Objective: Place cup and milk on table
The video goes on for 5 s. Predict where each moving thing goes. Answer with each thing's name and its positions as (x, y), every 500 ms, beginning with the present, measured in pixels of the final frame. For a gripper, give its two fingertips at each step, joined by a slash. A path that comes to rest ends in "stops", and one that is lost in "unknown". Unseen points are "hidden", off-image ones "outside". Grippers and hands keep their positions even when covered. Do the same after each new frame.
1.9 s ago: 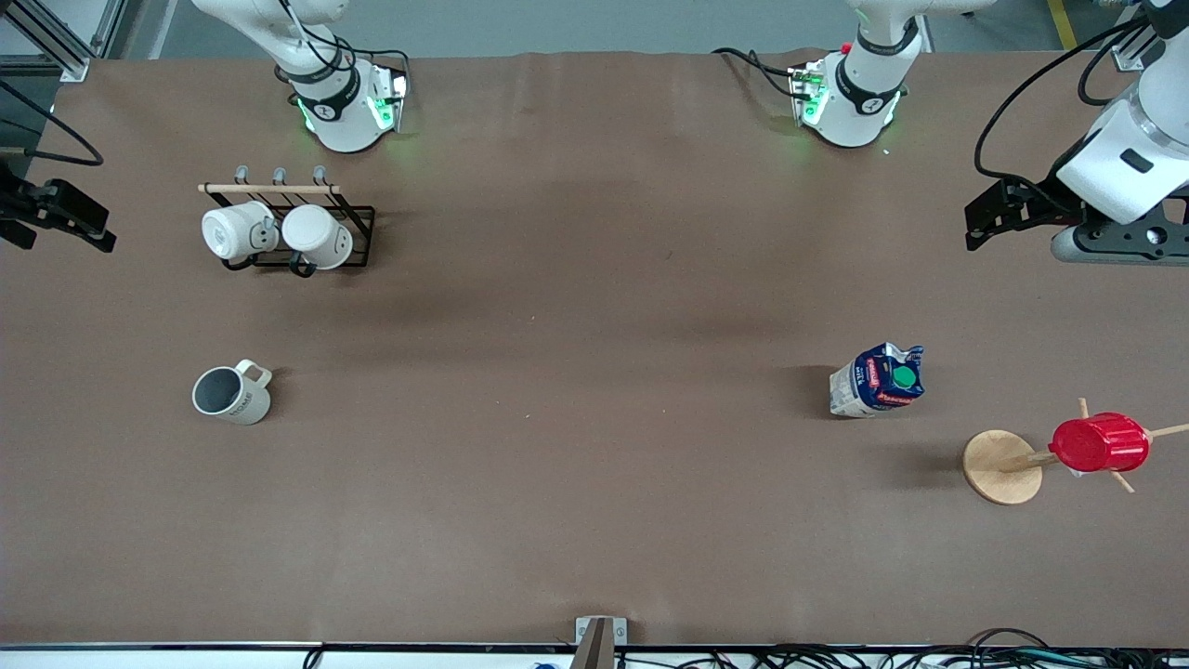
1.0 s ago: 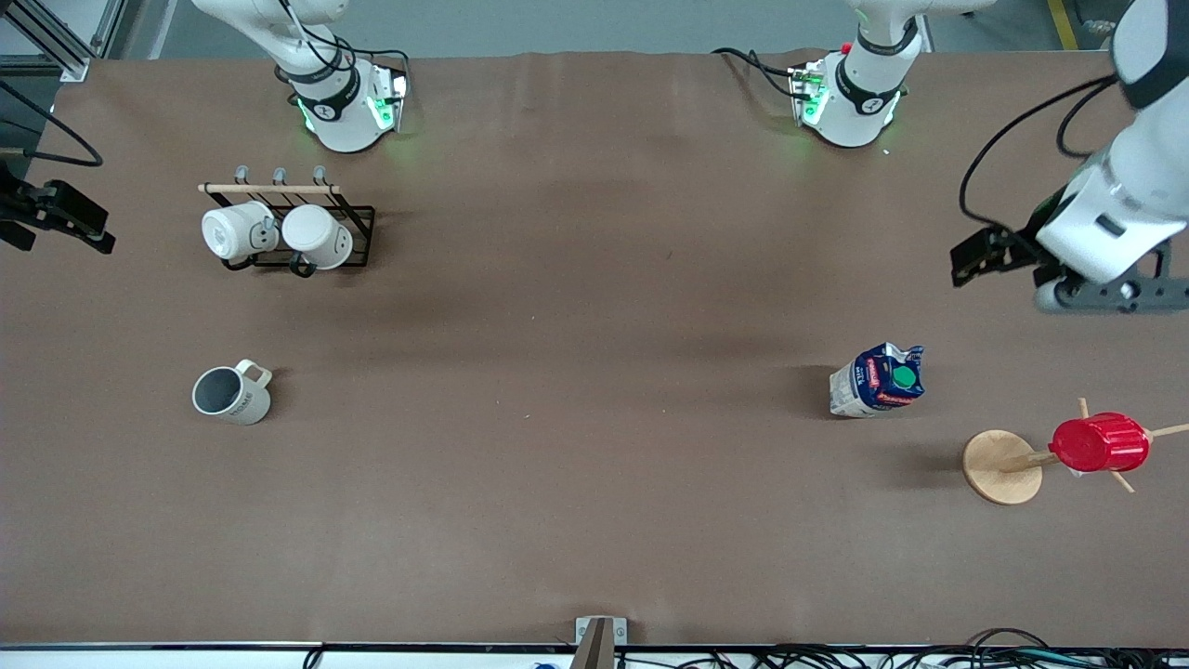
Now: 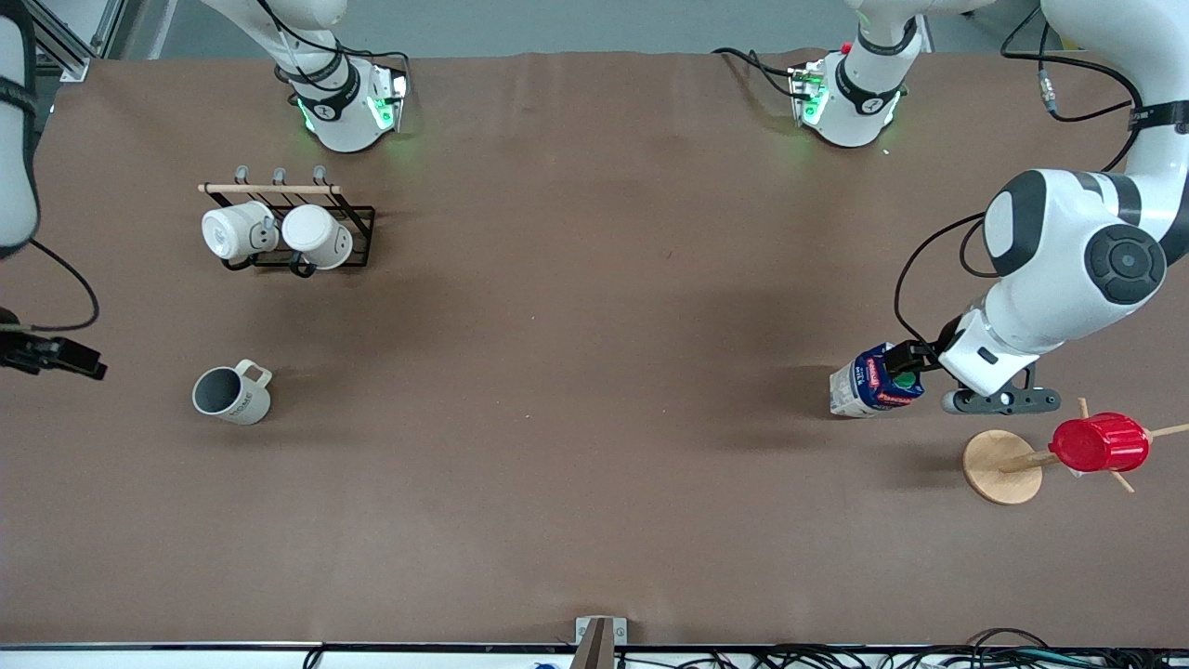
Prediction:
grey mug: (230, 392) (230, 392) (230, 392) (230, 392) (234, 397) (249, 401) (363, 404) (494, 383) (549, 377) (565, 380) (565, 383)
blue and white milk carton: (875, 381) (875, 381) (875, 381) (875, 381) (875, 381) (875, 381) (875, 381) (877, 385) (889, 377) (877, 365) (834, 354)
robot's left gripper: (894, 373)/(952, 372) (886, 371)/(944, 371) (880, 375)/(936, 375) (877, 375)/(931, 374) (878, 374)/(924, 374) (881, 374)/(914, 374) (884, 376)/(907, 376) (885, 380)/(908, 380) (899, 376)/(923, 376) (908, 356)/(934, 357) (838, 349)/(863, 349)
robot's right gripper: (38, 366)/(98, 371) (113, 404)/(164, 408) (158, 403)/(204, 406) (183, 397)/(221, 398) (207, 400)/(210, 400) (217, 402)/(219, 402) (327, 411)/(330, 411) (467, 382)/(470, 382) (541, 368)/(544, 369) (537, 375)/(549, 377) (494, 384)/(541, 395)

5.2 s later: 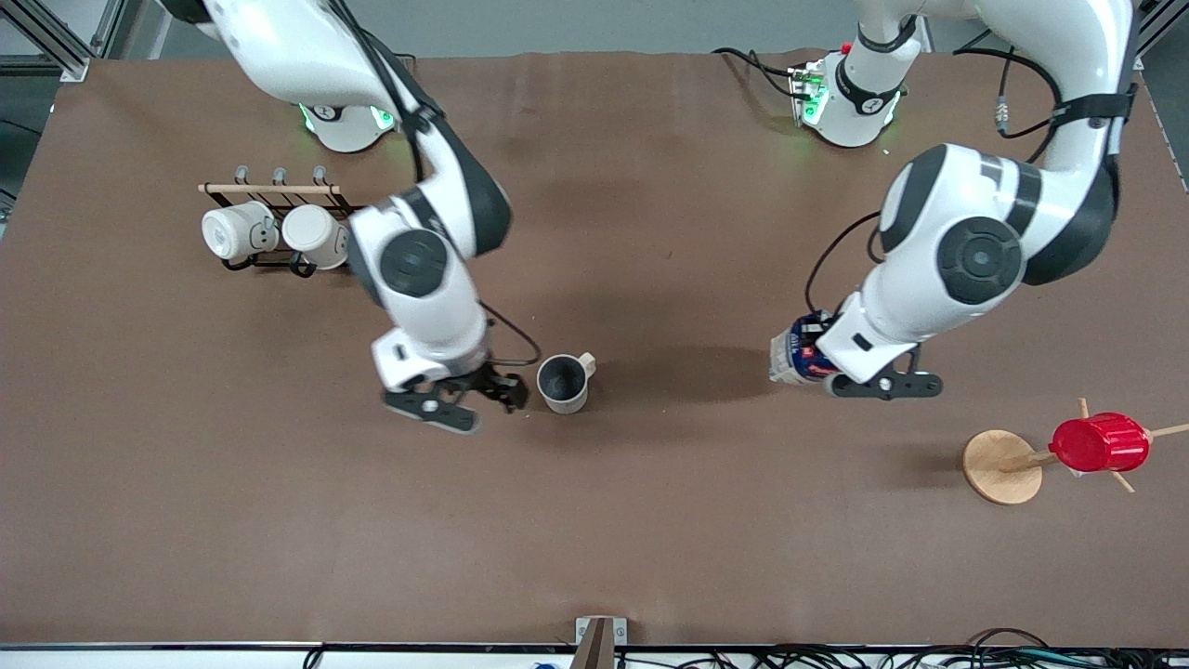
blue and white milk carton: (810, 349) (746, 344) (697, 342) (673, 349) (648, 355) (623, 360) stops
robot's left gripper: (814, 344)/(839, 344) (748, 334)/(772, 331) (698, 331)/(721, 326) (668, 343)/(691, 339) (632, 345)/(655, 342) (622, 348)/(643, 344) (612, 349)/(634, 345) (592, 355)/(648, 347) (682, 384)/(743, 371) (815, 375)/(884, 368) (897, 350)/(971, 349)
robot's right gripper: (454, 389)/(508, 406) (253, 358)/(316, 383) (90, 287)/(162, 310) outside/(34, 248) outside outside outside outside outside outside/(2, 216) outside/(6, 217)

